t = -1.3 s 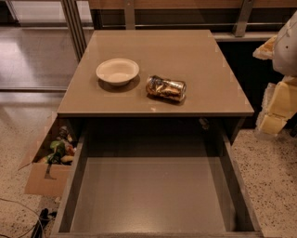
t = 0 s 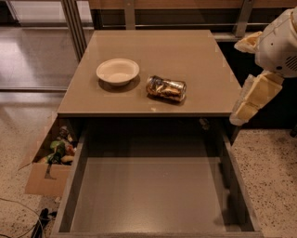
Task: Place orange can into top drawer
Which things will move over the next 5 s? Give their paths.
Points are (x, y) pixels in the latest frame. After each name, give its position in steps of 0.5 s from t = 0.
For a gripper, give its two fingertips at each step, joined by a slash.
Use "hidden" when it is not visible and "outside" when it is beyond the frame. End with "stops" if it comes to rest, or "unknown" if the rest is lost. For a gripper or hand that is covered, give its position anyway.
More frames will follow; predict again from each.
orange can: (166, 88) (166, 88) (166, 88) (166, 88) (165, 89) (165, 89) (165, 89) (166, 87) (167, 86) (174, 84) (181, 82)
robot gripper: (235, 122)/(235, 46) (226, 116)/(231, 49) (204, 108)/(214, 50) (177, 101)/(192, 50) (162, 99)/(180, 54) (160, 102)/(177, 61) (158, 102)/(175, 66) (160, 96)/(169, 74) (160, 93)/(168, 76) (167, 91)/(175, 73) (174, 89)/(182, 71)

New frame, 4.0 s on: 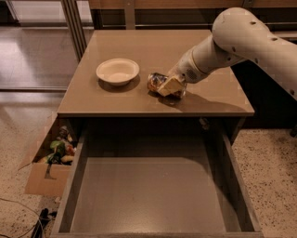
orange can: (167, 86) (174, 84) (181, 82) (187, 87) (192, 106) (197, 125) (191, 138) (181, 155) (173, 172) (167, 170) (166, 168)
robot gripper: (160, 93)/(168, 76) (167, 91)/(175, 73) (174, 89)/(182, 71) (180, 95)/(188, 75) (184, 114)/(193, 93) (188, 133)/(197, 111) (183, 145)/(192, 124) (172, 161)/(182, 142) (165, 179)/(174, 162) (160, 178)/(169, 159) (159, 176)/(168, 157)

